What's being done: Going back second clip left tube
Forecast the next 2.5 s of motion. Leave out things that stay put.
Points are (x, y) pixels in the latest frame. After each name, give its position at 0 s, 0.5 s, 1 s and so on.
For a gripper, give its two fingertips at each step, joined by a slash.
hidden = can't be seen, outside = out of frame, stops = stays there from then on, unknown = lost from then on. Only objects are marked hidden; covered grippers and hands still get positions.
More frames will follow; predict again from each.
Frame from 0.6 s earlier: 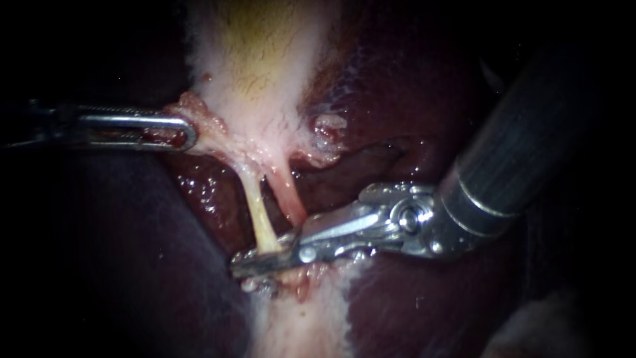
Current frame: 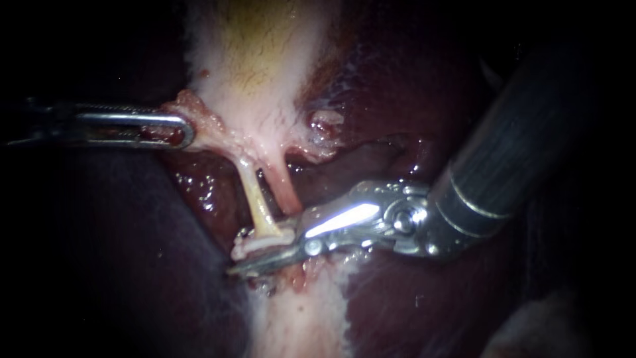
white surgical clip: (263, 241) (264, 233) (261, 231) (261, 231) (265, 231) (275, 233)
gallbladder with two tubes: (262, 101) (262, 101) (262, 101) (262, 101) (266, 101) (275, 101)
left gripper: (193, 133)/(188, 124) (192, 133)/(187, 124) (191, 133)/(186, 124) (191, 133)/(186, 124) (199, 134)/(194, 125) (220, 137)/(215, 128)
right gripper: (228, 271)/(242, 232) (235, 258)/(251, 212) (290, 230)/(304, 178) (369, 225)/(369, 164) (392, 230)/(390, 168) (395, 232)/(393, 169)

